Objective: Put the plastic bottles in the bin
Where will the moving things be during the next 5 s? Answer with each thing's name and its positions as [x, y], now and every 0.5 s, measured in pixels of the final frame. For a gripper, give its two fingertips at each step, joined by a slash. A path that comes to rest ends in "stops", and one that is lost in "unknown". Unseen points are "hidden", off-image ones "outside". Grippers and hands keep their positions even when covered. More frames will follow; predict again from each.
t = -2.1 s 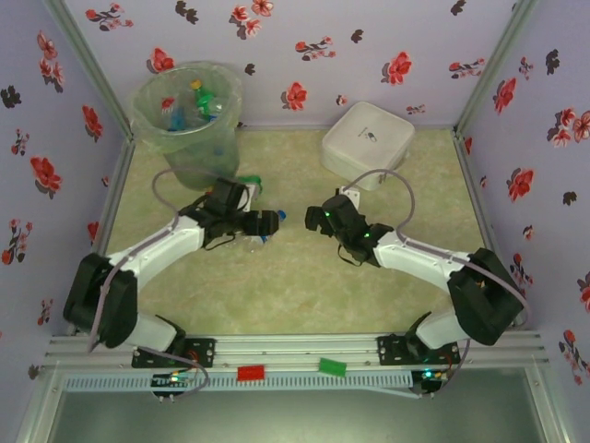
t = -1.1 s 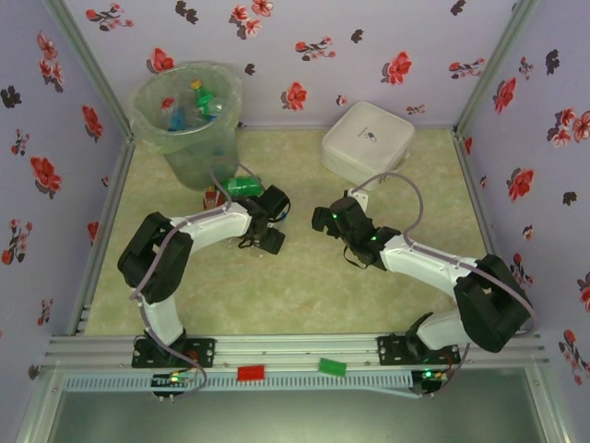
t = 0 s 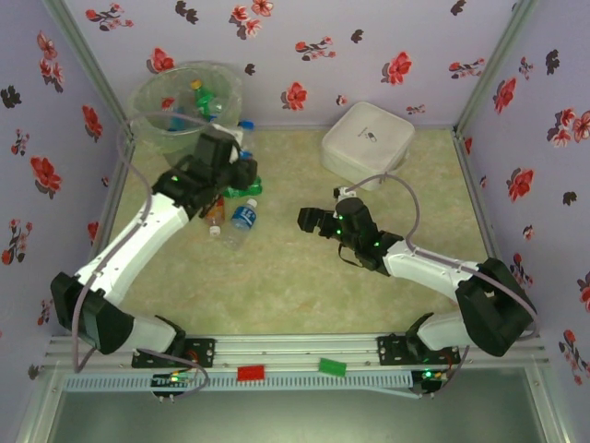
clear bottle with blue cap: [243, 154] [185, 73] [175, 97] [187, 118] stops
blue-label bottle with white cap: [240, 224] [240, 224] [240, 224] [240, 224] [240, 224] [240, 225] [241, 225] [242, 225] [240, 192] [227, 157] [207, 121]
robot's left gripper: [231, 163]/[250, 166] [174, 85]/[193, 84] [160, 109]/[183, 106] [151, 105]/[186, 95] [197, 182]/[222, 170] [228, 215]/[253, 212] [230, 221]/[257, 226] [232, 228]/[253, 232] [233, 211]/[250, 214] [190, 121]/[212, 122] [169, 89]/[190, 89]
robot's right gripper: [304, 212]/[332, 216] [303, 213]/[330, 216] [308, 213]/[335, 215] [308, 214]/[336, 216] [306, 212]/[333, 215] [304, 214]/[330, 218] [306, 211]/[333, 215] [310, 213]/[337, 217] [309, 214]/[336, 217] [286, 207]/[308, 207] [283, 200]/[304, 198]

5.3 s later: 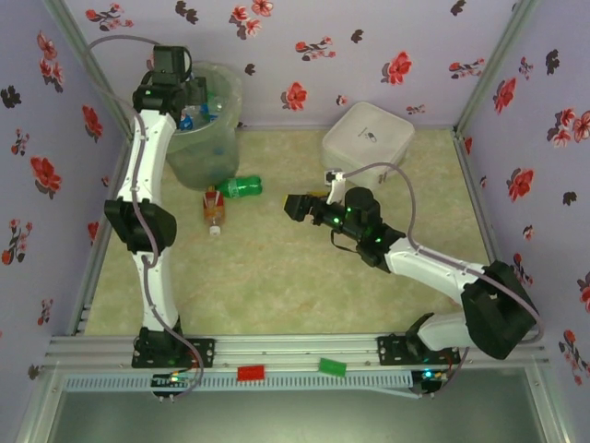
amber bottle with red label: [214, 210] [214, 210] [214, 210] [214, 210] [214, 210] [215, 210] [215, 210] [206, 189] [176, 132] [163, 99] [167, 102]
robot's left gripper: [169, 88]/[195, 87] [162, 90]/[198, 87] [168, 140]/[203, 131] [189, 213]/[221, 204] [198, 221]/[228, 214] [206, 214]/[227, 210] [208, 214]/[223, 211] [199, 200]/[216, 196] [158, 131]/[177, 125] [146, 84]/[164, 78] [148, 103]/[181, 92]
robot's right gripper: [286, 196]/[307, 194] [288, 196]/[310, 194] [303, 202]/[328, 203] [322, 211]/[351, 216] [317, 217]/[347, 222] [316, 211]/[346, 216] [316, 209]/[345, 214] [306, 208]/[334, 213] [305, 208]/[332, 212] [311, 205]/[337, 210] [314, 204]/[341, 209]

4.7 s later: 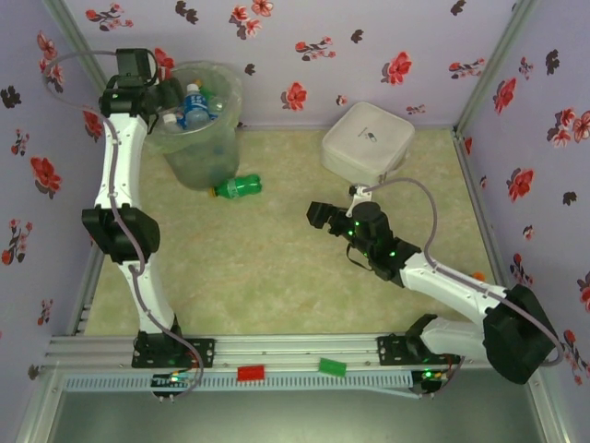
green bottle with yellow cap: [237, 187] [237, 187] [237, 187] [237, 188] [237, 189] [237, 189] [238, 207] [244, 208] [243, 179] [233, 153] [222, 127]
robot's left gripper: [153, 98]/[174, 91] [147, 105]/[181, 95] [187, 141]/[220, 135] [234, 170]/[263, 177] [238, 176]/[263, 189] [235, 178]/[260, 191] [236, 197]/[261, 209] [240, 207]/[256, 213] [237, 178]/[254, 183] [215, 71]/[235, 71] [184, 71]/[197, 62]

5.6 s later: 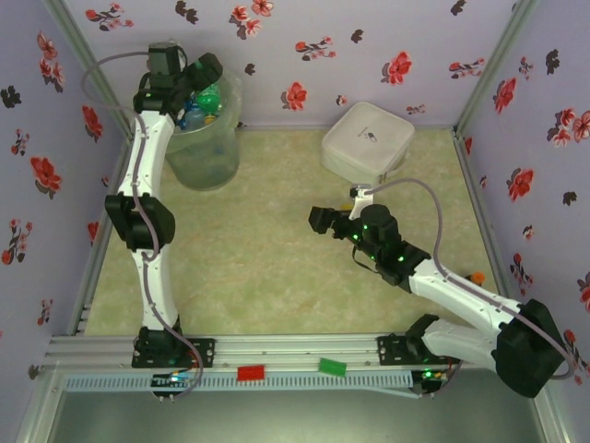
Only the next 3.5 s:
robot's left gripper: [188, 84]/[213, 66] [171, 75]/[200, 58] [200, 88]/[227, 73] [215, 87]/[240, 73] [198, 90]/[226, 77] [173, 176]/[206, 166] [164, 211]/[198, 205] [162, 212]/[195, 209]
robot's right gripper: [315, 207]/[342, 207] [317, 209]/[346, 209] [318, 210]/[346, 210] [319, 209]/[348, 209] [335, 206]/[368, 207] [388, 195]/[422, 200] [402, 202]/[434, 208] [408, 203]/[439, 212]

